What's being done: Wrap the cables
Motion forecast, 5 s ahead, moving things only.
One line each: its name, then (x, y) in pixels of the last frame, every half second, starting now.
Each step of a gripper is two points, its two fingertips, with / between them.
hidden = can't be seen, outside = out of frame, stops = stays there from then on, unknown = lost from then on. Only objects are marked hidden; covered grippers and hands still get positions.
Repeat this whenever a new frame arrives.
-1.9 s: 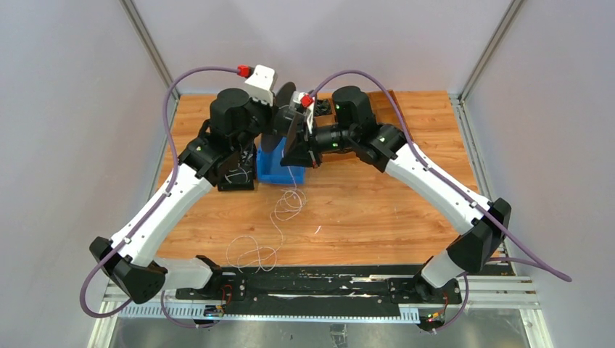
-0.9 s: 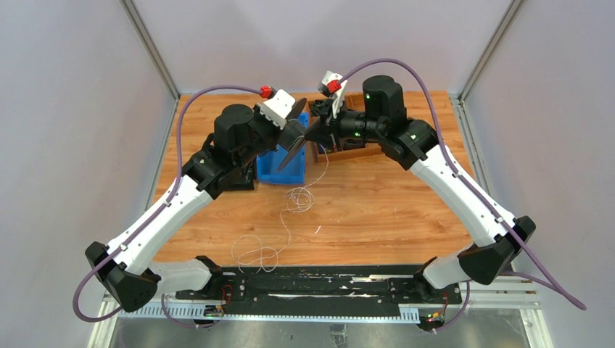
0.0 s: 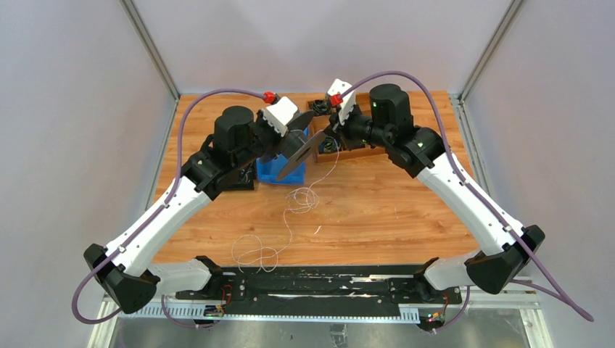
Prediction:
dark grey spool: (296, 144) (295, 147) (296, 147) (297, 146) (298, 144) (300, 149) (307, 154) (307, 149) (303, 134) (299, 117) (294, 111)
robot's left gripper: (289, 128)/(289, 128) (287, 130)/(287, 130) (288, 130)/(288, 130) (287, 129)/(288, 129) (288, 126)/(288, 126) (289, 132)/(289, 132) (297, 137)/(297, 137) (291, 129)/(291, 129) (285, 122)/(285, 122) (274, 106)/(274, 106) (268, 102)/(268, 102)
robot's right gripper: (325, 130)/(326, 129) (333, 139)/(334, 138) (334, 142)/(338, 138) (329, 148)/(333, 143) (326, 147)/(328, 145) (344, 132)/(345, 131) (348, 121)/(349, 120) (346, 135)/(347, 135) (337, 142)/(338, 141) (335, 151)/(336, 150) (329, 154)/(330, 154)

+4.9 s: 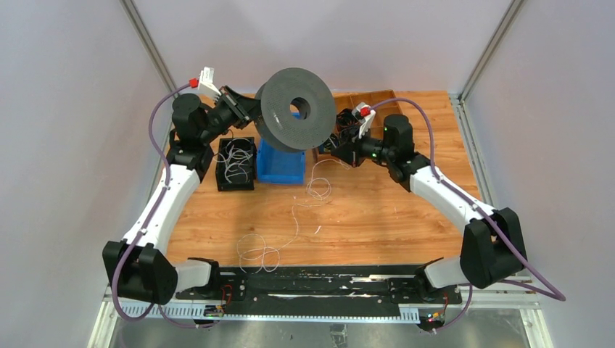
dark grey spool: (295, 110) (287, 115) (284, 113) (281, 102) (277, 98) (276, 103) (276, 108) (278, 114) (284, 120) (286, 124) (288, 129)
thin white cable: (287, 217) (282, 220) (280, 220) (279, 220) (278, 220) (276, 221) (274, 222) (272, 221) (270, 215) (271, 214) (276, 217)
robot's left gripper: (269, 102)/(269, 102) (262, 108)/(263, 108) (259, 108)/(259, 108) (255, 100)/(255, 100) (251, 98)/(251, 98) (249, 103)/(249, 103) (250, 98)/(250, 98) (261, 102)/(261, 102) (272, 107)/(273, 107) (272, 107)/(272, 107) (278, 113)/(278, 113)
robot's right gripper: (331, 153)/(332, 152) (313, 168)/(314, 168) (306, 173)/(306, 173) (306, 177)/(307, 176) (302, 184)/(303, 183) (292, 195)/(293, 194) (276, 191)/(276, 190) (264, 175)/(264, 175) (264, 153)/(264, 152) (278, 129)/(279, 128) (294, 108)/(294, 106)

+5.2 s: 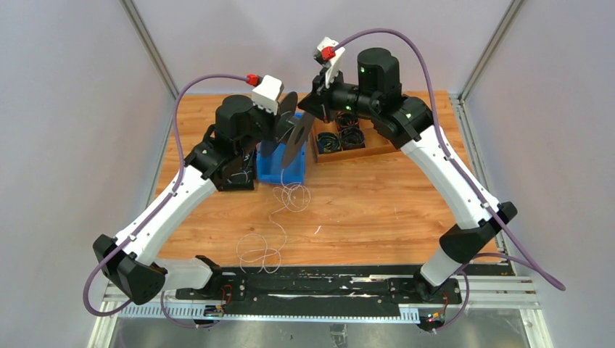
thin white cable: (275, 217) (274, 219) (274, 220) (274, 220) (273, 222) (273, 224) (271, 229) (269, 226) (276, 223) (288, 219) (288, 213)
robot's left gripper: (279, 114)/(279, 114) (278, 114)/(278, 114) (276, 115)/(276, 115) (276, 115)/(276, 115) (272, 112)/(272, 112) (267, 110)/(267, 110) (265, 109)/(265, 109) (269, 114)/(270, 114) (269, 117)/(269, 117) (271, 115)/(271, 115) (276, 118)/(276, 118)
robot's right gripper: (298, 104)/(299, 103) (325, 161)/(334, 149) (308, 198)/(313, 181) (298, 197)/(300, 179) (294, 203)/(295, 192) (297, 201)/(297, 200) (276, 207)/(276, 207) (269, 178)/(269, 177) (276, 158)/(276, 157) (283, 144)/(284, 143) (300, 126)/(300, 125)

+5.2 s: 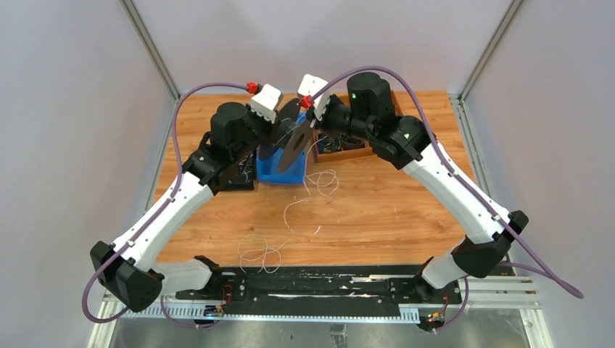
dark grey spool: (287, 136) (294, 140) (302, 144) (305, 148) (306, 151) (305, 146) (303, 138) (302, 136) (301, 134) (300, 132) (297, 130)
thin white cable: (289, 211) (303, 202) (316, 192) (321, 189) (321, 189) (307, 199) (310, 201) (306, 205) (303, 209) stops
robot's left gripper: (280, 119)/(280, 119) (290, 125)/(290, 125) (295, 129)/(295, 129) (298, 133)/(298, 133) (297, 133)/(297, 134) (293, 129)/(293, 129) (287, 120)/(287, 120) (284, 117)/(284, 117) (282, 116)/(282, 116) (281, 116)/(281, 116) (276, 116)/(277, 116)
robot's right gripper: (307, 117)/(307, 116) (318, 104)/(319, 103) (323, 105)/(323, 104) (335, 111)/(336, 109) (344, 120)/(345, 119) (349, 130)/(350, 129) (336, 161)/(343, 153) (322, 179)/(327, 170) (305, 186)/(310, 175) (302, 180)/(307, 169) (298, 178)/(301, 173)

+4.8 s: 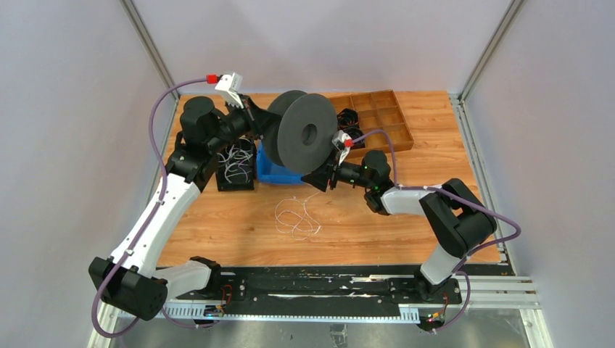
dark grey spool: (300, 132) (294, 129) (285, 123) (275, 123) (270, 125) (271, 130) (279, 135) (279, 137) (278, 140) (282, 144) (284, 155)
thin white cable: (300, 212) (299, 212) (299, 212) (298, 215) (296, 219) (292, 217) (287, 211) (291, 206) (306, 189) (320, 182) (322, 173)
robot's left gripper: (280, 115)/(280, 115) (273, 114)/(273, 114) (262, 112)/(262, 112) (253, 112)/(253, 112) (248, 113)/(248, 113) (253, 115)/(253, 115) (264, 117)/(264, 117) (270, 119)/(270, 119) (274, 121)/(275, 121) (279, 125)/(280, 125) (284, 139)/(284, 139)
robot's right gripper: (301, 177)/(304, 169) (299, 177)/(300, 175) (301, 186)/(301, 185) (294, 205)/(294, 204) (272, 209)/(272, 208) (264, 210)/(264, 209) (265, 188)/(265, 187) (281, 161)/(281, 160) (296, 138)/(296, 137) (312, 128)/(312, 127) (323, 122)/(324, 121)

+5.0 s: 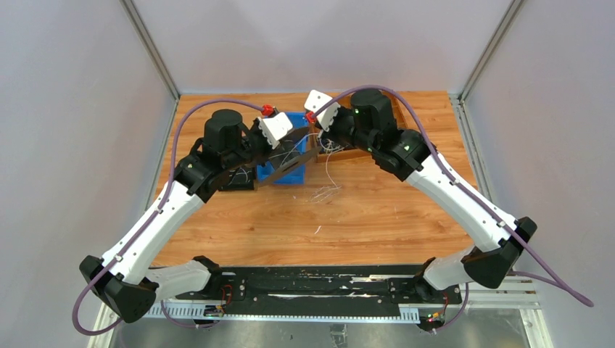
dark grey spool: (284, 155) (287, 161) (288, 168) (293, 173) (297, 177) (298, 172) (299, 166) (301, 158) (302, 153) (304, 151) (301, 146)
thin white cable: (322, 173) (330, 173) (359, 160) (370, 161) (376, 166) (357, 186) (342, 200) (336, 200) (330, 200) (322, 199) (322, 200)
robot's left gripper: (284, 139)/(284, 139) (287, 145)/(287, 145) (289, 151)/(289, 151) (292, 158)/(293, 159) (294, 159)/(294, 159) (294, 157)/(294, 157) (293, 140)/(293, 140) (292, 130)/(292, 130) (292, 131)/(292, 131) (292, 129)/(292, 129) (286, 124)/(286, 124)
robot's right gripper: (324, 122)/(324, 121) (348, 122)/(348, 121) (396, 105)/(397, 105) (418, 109)/(418, 108) (417, 133)/(418, 131) (391, 161)/(400, 148) (348, 177)/(353, 166) (326, 198)/(328, 183) (320, 207)/(321, 188) (316, 208)/(316, 192) (319, 200)/(319, 198)

